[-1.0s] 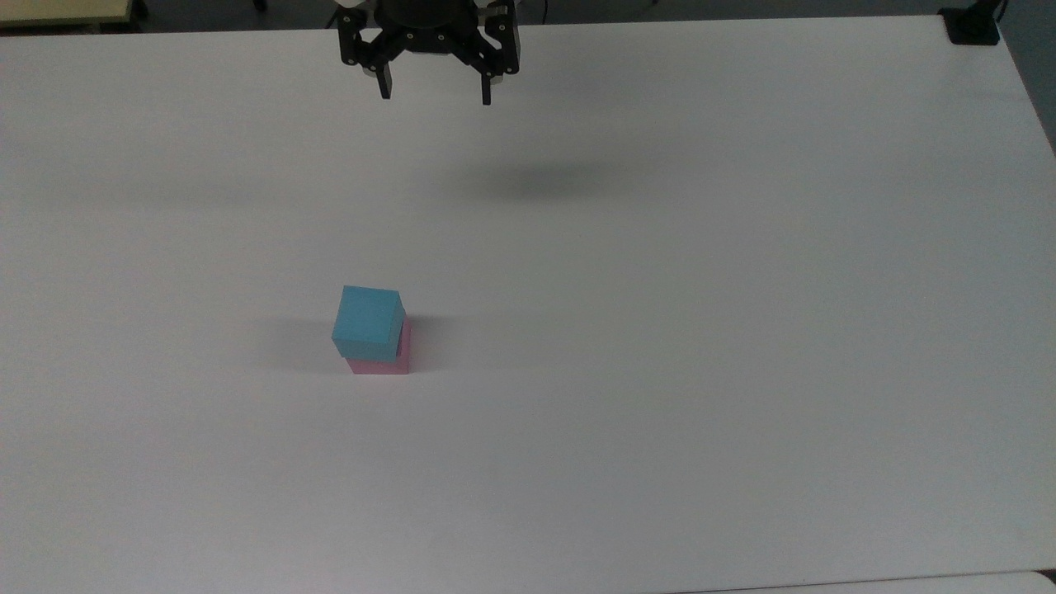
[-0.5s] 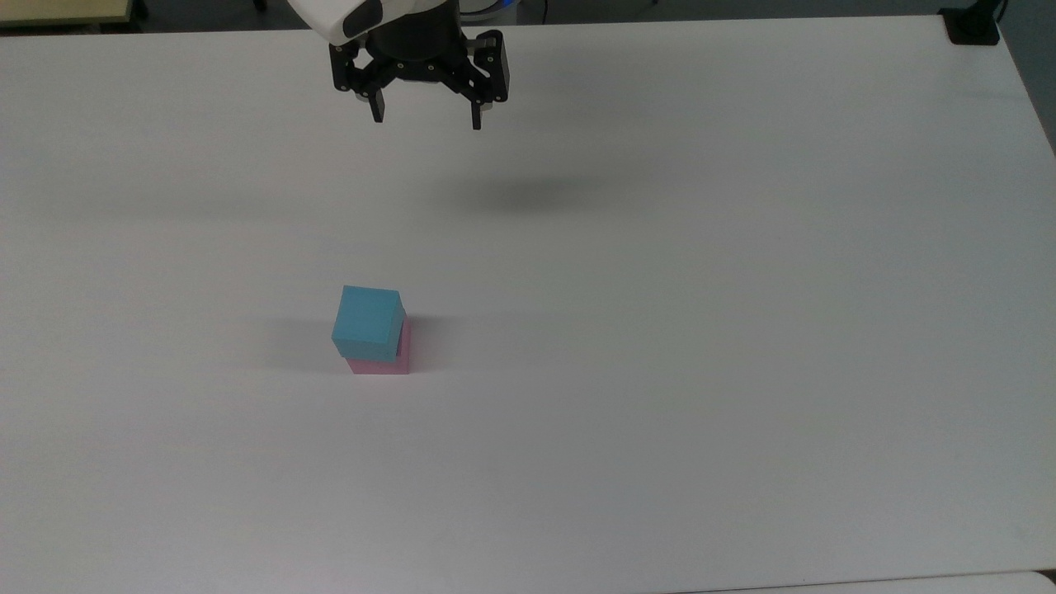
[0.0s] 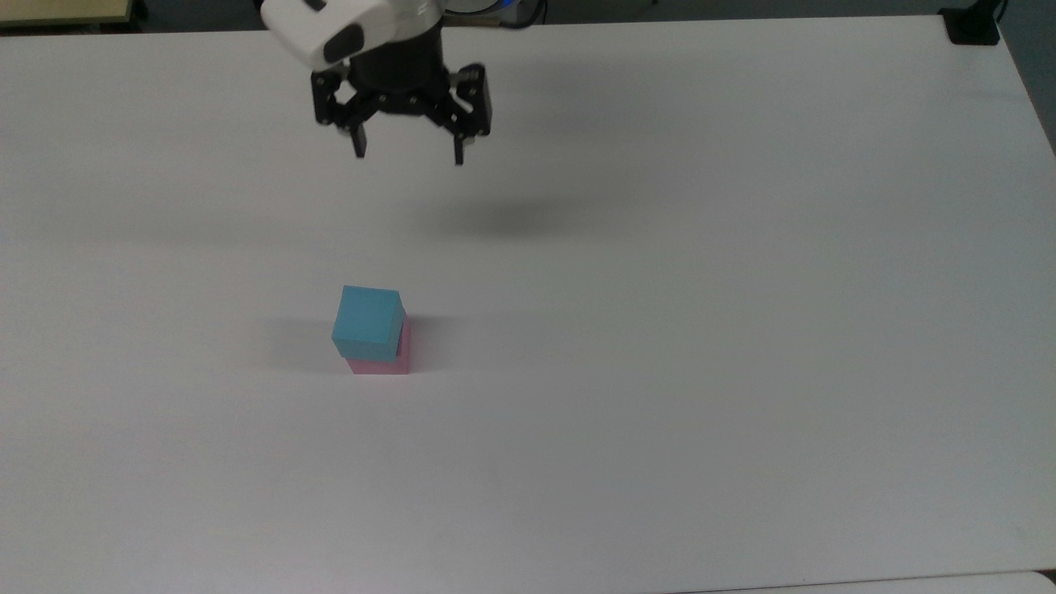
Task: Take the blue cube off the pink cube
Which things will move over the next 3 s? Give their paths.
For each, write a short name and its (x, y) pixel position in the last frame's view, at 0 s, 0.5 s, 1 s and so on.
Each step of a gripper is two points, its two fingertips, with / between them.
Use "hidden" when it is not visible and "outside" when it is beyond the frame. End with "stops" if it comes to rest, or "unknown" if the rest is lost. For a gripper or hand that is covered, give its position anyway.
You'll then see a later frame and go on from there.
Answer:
blue cube: (368, 323) (368, 323) (368, 323) (371, 324) (397, 325) (520, 324) (543, 338)
gripper: (363, 154)/(452, 160) (344, 260)/(427, 267) (323, 297)/(403, 306) (338, 317)/(404, 327) (377, 321)/(426, 327) (502, 320)/(548, 323) (512, 331)/(573, 335)

